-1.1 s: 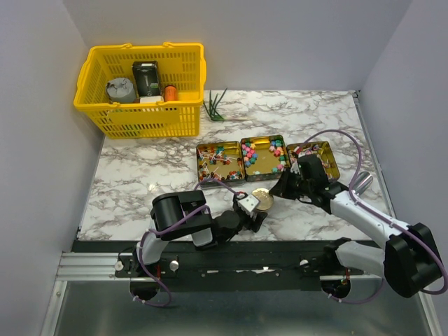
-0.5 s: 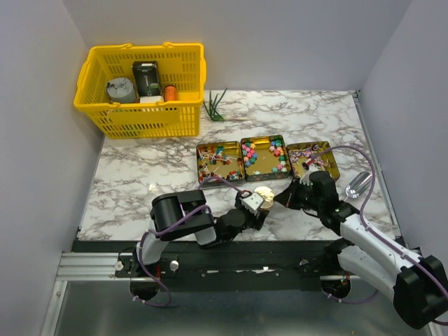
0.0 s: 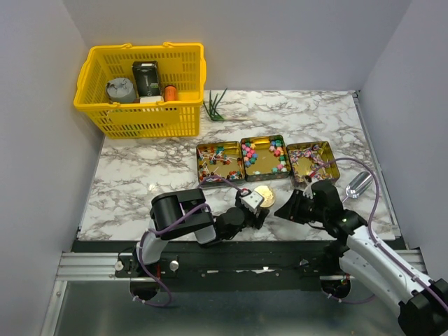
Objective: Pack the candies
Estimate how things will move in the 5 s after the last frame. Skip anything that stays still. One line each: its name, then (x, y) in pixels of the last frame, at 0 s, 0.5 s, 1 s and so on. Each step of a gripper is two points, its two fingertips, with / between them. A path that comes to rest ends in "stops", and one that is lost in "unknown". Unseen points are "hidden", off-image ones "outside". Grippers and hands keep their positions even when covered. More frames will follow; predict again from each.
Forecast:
robot's left gripper: (254, 199)/(268, 210) (253, 200)/(268, 212) (253, 200)/(267, 212) (255, 199)/(270, 210) (257, 199)/(272, 211) (258, 201)/(272, 213) (257, 201)/(272, 212) (258, 199)/(274, 212) (252, 201)/(268, 216) (229, 205)/(248, 216) (193, 193)/(216, 194)
robot's right gripper: (275, 213)/(281, 215) (272, 189)/(277, 191) (271, 192)/(272, 192) (276, 197)/(276, 198) (278, 199)/(286, 201) (276, 196)/(280, 196) (277, 196)/(278, 197) (278, 201)/(279, 201) (274, 206)/(283, 208) (278, 197)/(292, 201) (291, 192)/(310, 199)

